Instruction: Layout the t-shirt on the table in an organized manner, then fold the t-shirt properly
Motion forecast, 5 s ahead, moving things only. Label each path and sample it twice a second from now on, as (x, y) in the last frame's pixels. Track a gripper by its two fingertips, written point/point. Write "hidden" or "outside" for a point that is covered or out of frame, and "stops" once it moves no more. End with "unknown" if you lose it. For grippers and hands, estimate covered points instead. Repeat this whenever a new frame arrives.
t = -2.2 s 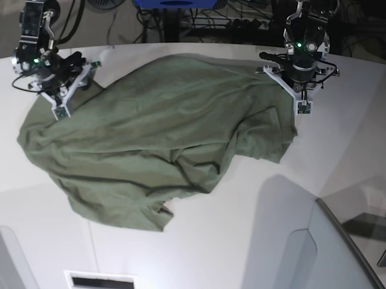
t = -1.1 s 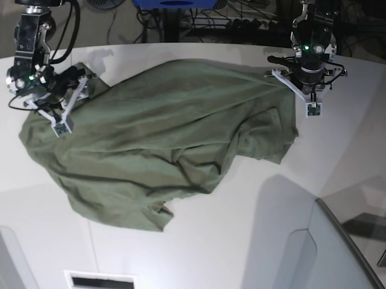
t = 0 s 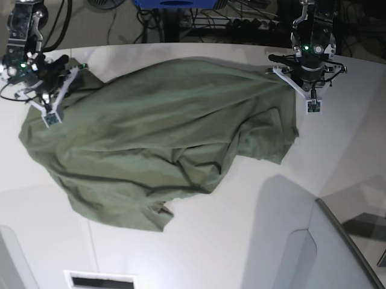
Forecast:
green t-shirt: (151, 134) (148, 130) (145, 126) (146, 126) (146, 126) (149, 134) (156, 154) (163, 173) (158, 205) (154, 237) (150, 256)
robot's left gripper: (304, 88)/(303, 88) (304, 88)/(303, 88) (305, 88)/(304, 88) (306, 89)/(305, 89) (306, 88)/(305, 88) (304, 88)/(303, 88) (312, 127)/(311, 127) (326, 209)/(325, 209) (344, 277)/(343, 277) outside outside
robot's right gripper: (72, 97)/(72, 97) (62, 71)/(62, 71) (34, 64)/(34, 64) (36, 74)/(16, 78) (49, 79)/(31, 80) (41, 82)/(40, 82) (3, 123)/(1, 123) outside outside outside outside

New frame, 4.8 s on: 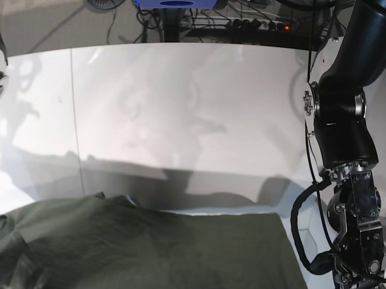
green t-shirt: (151, 256) (150, 256) (150, 248) (152, 237) (152, 237) (147, 241) (140, 222) (134, 204) (143, 198) (148, 200) (147, 199)
robot's left gripper: outside outside outside outside outside outside outside (285, 225)/(284, 225) (284, 172)/(283, 172) (285, 180)/(284, 179) (281, 172)/(280, 172)
robot's right gripper: outside outside outside outside outside outside outside (12, 184)/(10, 184) (33, 160)/(32, 160) (48, 201)/(47, 201) (48, 188)/(28, 192)

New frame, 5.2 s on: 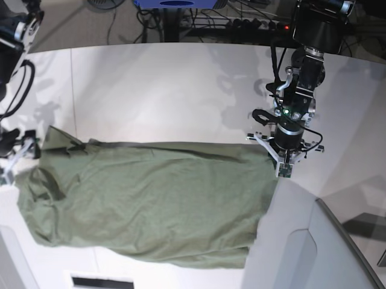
green t-shirt: (147, 199) (147, 199) (147, 199) (142, 191) (138, 180) (139, 173) (141, 170) stops
robot's left gripper: (281, 168)/(280, 168) (281, 168)/(280, 168) (281, 169)/(280, 168) (280, 154)/(279, 154) (278, 150)/(277, 149) (279, 134)/(278, 134) (282, 126)/(272, 123) (291, 155)/(281, 154) (267, 133)/(267, 133) (304, 140)/(304, 140) (323, 114)/(316, 115)
robot's right gripper: (41, 160)/(21, 162) (63, 146)/(45, 146) (56, 145)/(55, 145) (53, 115)/(52, 116) (55, 75)/(54, 76) (54, 66)/(53, 66) (54, 65)/(53, 65) (53, 65)/(53, 66) (53, 64)/(53, 64) (39, 71)/(19, 75) (31, 84)/(16, 80)

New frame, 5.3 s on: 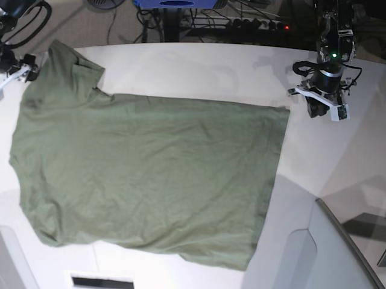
green t-shirt: (142, 166) (142, 166) (142, 166) (142, 166) (142, 166) (142, 166) (142, 166) (141, 165) (141, 158) (144, 145) (145, 148)
robot's left gripper: (320, 113)/(314, 115) (320, 113)/(313, 115) (304, 112)/(298, 114) (305, 111)/(298, 113) (312, 109)/(291, 115) (307, 97)/(290, 107) (289, 109)/(271, 118) (279, 120)/(278, 120) (285, 116)/(284, 117) (292, 92)/(291, 92) (282, 128)/(281, 128)
robot's right gripper: (37, 81)/(23, 77) (43, 89)/(30, 83) (47, 86)/(33, 80) (55, 89)/(41, 85) (52, 85)/(51, 85) (52, 85)/(51, 84) (51, 85)/(51, 84) (51, 84)/(50, 84) (29, 90)/(28, 90) (25, 80)/(24, 80) (27, 111)/(26, 111)

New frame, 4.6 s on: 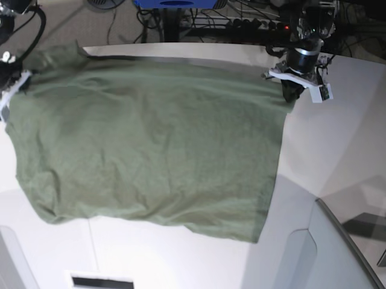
green t-shirt: (144, 143) (145, 150) (146, 157) (147, 162) (147, 164) (147, 166) stops
robot's left gripper: (291, 99)/(290, 99) (281, 128)/(280, 129) (271, 133)/(270, 134) (273, 143)/(273, 143) (275, 150)/(274, 150) (276, 156)/(275, 156) (279, 165)/(278, 165) (280, 165)/(279, 166) (323, 173)/(293, 188) (333, 113)/(310, 124) (334, 109)/(312, 120)
robot's right gripper: (30, 89)/(29, 89) (27, 114)/(26, 114) (35, 128)/(35, 128) (36, 138)/(35, 138) (41, 152)/(40, 152) (44, 152)/(44, 152) (44, 157)/(43, 157) (48, 162)/(38, 161) (66, 137)/(46, 143) (95, 119)/(76, 127) (88, 119)/(87, 120)

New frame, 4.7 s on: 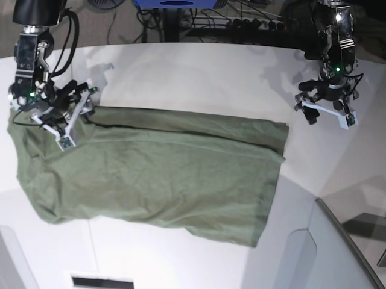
robot's left gripper: (335, 110)/(312, 121) (334, 109)/(312, 120) (332, 110)/(310, 120) (332, 108)/(310, 118) (332, 109)/(310, 119) (332, 109)/(311, 119) (332, 109)/(311, 119) (332, 108)/(310, 118) (298, 142)/(291, 144) (279, 140)/(278, 140) (271, 147)/(271, 147)
robot's right gripper: (97, 115)/(78, 123) (88, 122)/(87, 123) (91, 155)/(90, 155) (105, 169)/(91, 176) (66, 147)/(44, 148) (68, 134)/(53, 135) (61, 160)/(61, 160) (61, 185)/(61, 185) (49, 166)/(47, 166) (59, 147)/(58, 147) (59, 147)/(58, 147)

